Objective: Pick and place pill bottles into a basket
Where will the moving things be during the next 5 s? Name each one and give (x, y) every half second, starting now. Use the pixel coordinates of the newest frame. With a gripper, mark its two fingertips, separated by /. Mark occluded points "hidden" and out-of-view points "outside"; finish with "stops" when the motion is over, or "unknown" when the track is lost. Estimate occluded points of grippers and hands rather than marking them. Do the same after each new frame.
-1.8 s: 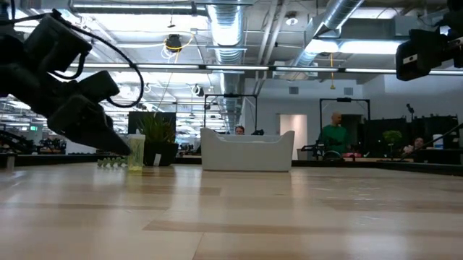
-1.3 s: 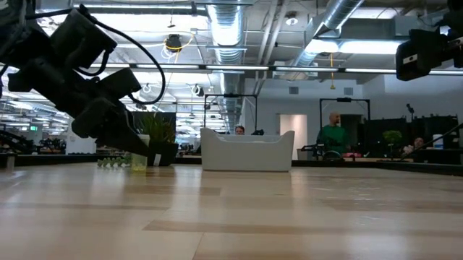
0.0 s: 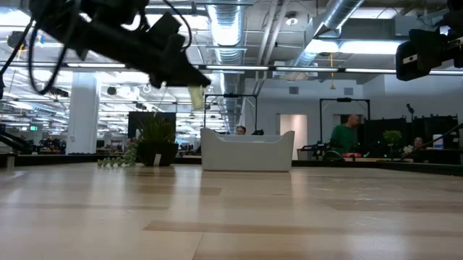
yellow pill bottle: (195, 94) (234, 99) (250, 129) (248, 142) (248, 150) (250, 153) stops
robot's left gripper: (208, 82)/(211, 81) (246, 86)/(249, 85) (259, 118)/(263, 119) (254, 132)/(258, 133) (256, 141)/(260, 141) (257, 140)/(262, 141) (258, 140)/(262, 141) (259, 141)/(264, 141) (259, 137)/(267, 138) (247, 94)/(252, 94) (189, 68)/(190, 64)

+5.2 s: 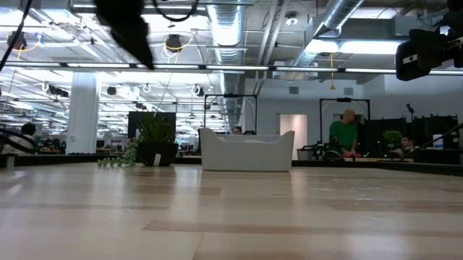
pale blue pill bottle: hidden hidden hidden hidden hidden hidden hidden hidden (26, 144) (98, 132) (170, 121)
robot's left gripper: (153, 70)/(151, 63) (53, 58)/(37, 36) outside outside outside outside outside outside (47, 139)/(42, 142) (173, 116)/(178, 118) (222, 106)/(228, 106)

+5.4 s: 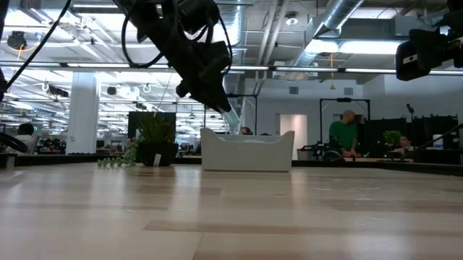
pale blue pill bottle: (227, 112) (226, 109) (228, 116) (232, 134) (233, 145) (233, 148) (234, 153) stops
robot's left gripper: (225, 110)/(229, 109) (223, 106)/(226, 105) (225, 119)/(228, 119) (232, 133)/(234, 133) (231, 138)/(233, 137) (227, 150)/(229, 150) (233, 146)/(235, 146) (234, 143)/(237, 143) (235, 134)/(237, 133) (234, 76)/(237, 72) (230, 77)/(234, 70)

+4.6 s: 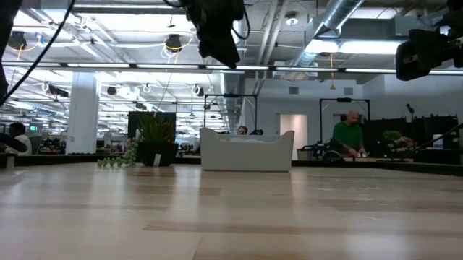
robot's left gripper: (235, 67)/(237, 61) (218, 79)/(222, 71) (150, 66)/(153, 54) (161, 28)/(164, 15) outside (34, 65)/(22, 43) outside outside outside outside outside

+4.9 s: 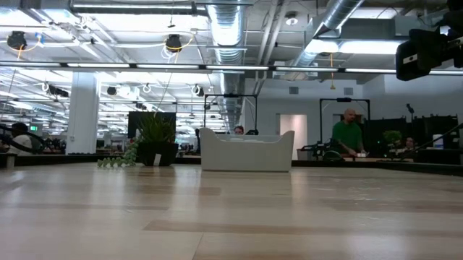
pale green pill bottle: hidden hidden hidden hidden hidden hidden (256, 76) (259, 93) (262, 115) (264, 136) (263, 150)
robot's left gripper: outside outside outside outside (34, 137)/(31, 136) (193, 85)/(199, 85) (250, 65)/(256, 63) (263, 99)/(268, 98) (268, 122)/(272, 122) (267, 128)/(271, 129) (268, 136)/(272, 137)

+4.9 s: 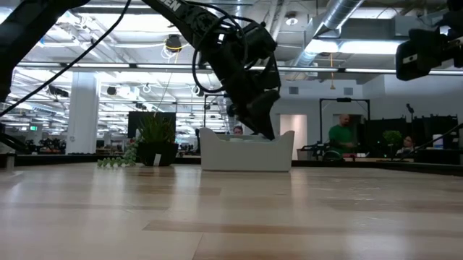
robot's left gripper: (267, 136)/(271, 137) (269, 136)/(273, 136) (268, 136)/(273, 136) (286, 110)/(292, 109) (295, 36)/(298, 29) (292, 16)/(295, 8) outside outside outside outside (112, 2)/outside

